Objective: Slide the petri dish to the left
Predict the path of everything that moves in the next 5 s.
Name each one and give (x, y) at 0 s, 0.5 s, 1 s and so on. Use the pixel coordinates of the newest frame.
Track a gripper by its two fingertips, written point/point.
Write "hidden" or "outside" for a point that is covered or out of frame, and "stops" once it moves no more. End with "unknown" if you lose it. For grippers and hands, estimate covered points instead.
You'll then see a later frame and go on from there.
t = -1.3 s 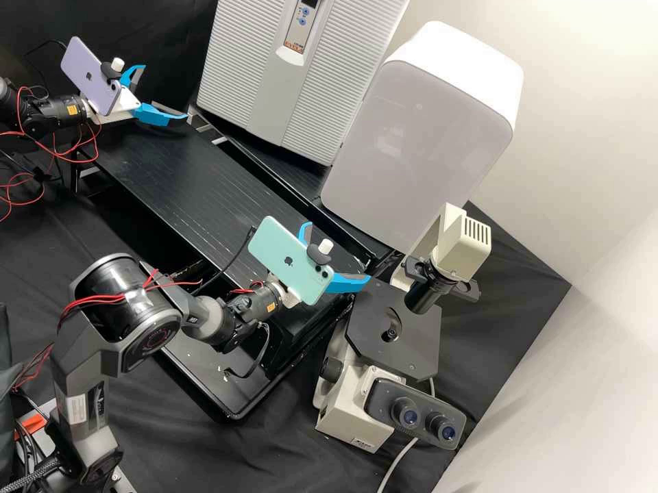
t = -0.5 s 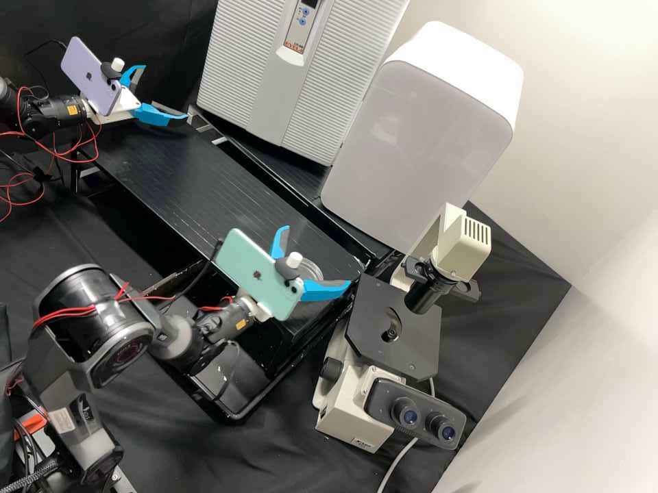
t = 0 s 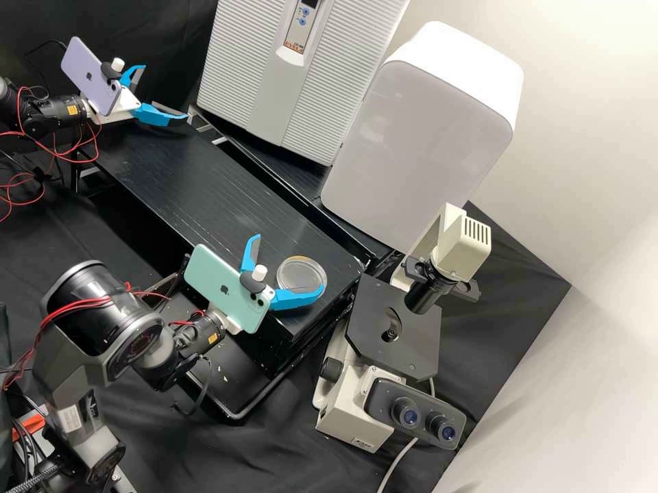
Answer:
robot's right gripper: (318, 301)/(257, 246) (320, 300)/(259, 247) (360, 269)/(293, 212) (337, 275)/(271, 221) (308, 298)/(246, 242) (306, 299)/(243, 245) (301, 315)/(241, 261) (307, 314)/(247, 260) (325, 321)/(267, 262) (331, 322)/(275, 258) (324, 306)/(266, 249)

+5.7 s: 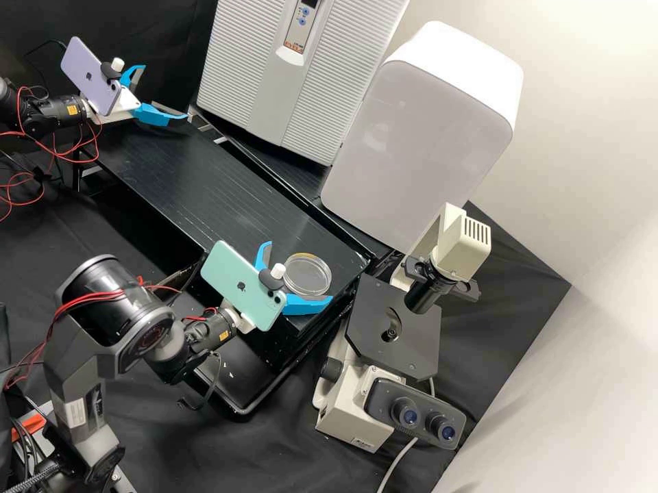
clear petri dish: (306, 275) (306, 275) (306, 275) (302, 269) (284, 248) (265, 228) (245, 205) (223, 179) (205, 162) (193, 162) (190, 161)
robot's right gripper: (329, 304)/(272, 248) (332, 299)/(275, 245) (329, 293)/(285, 250) (329, 295)/(284, 252) (324, 287)/(280, 244) (299, 248)/(251, 211) (263, 204)/(211, 175) (247, 169)/(192, 143) (236, 165)/(180, 141) (219, 161)/(163, 135) (217, 161)/(162, 135)

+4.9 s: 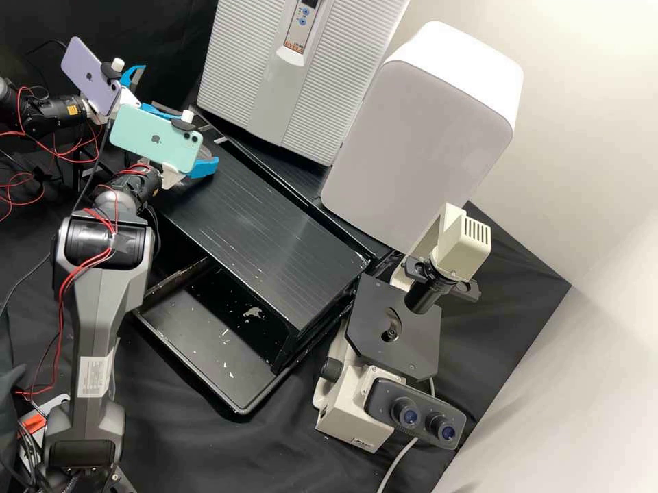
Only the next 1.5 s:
robot's right gripper: (217, 161)/(161, 135) (219, 161)/(148, 133) (219, 163)/(147, 136) (214, 148)/(135, 122)

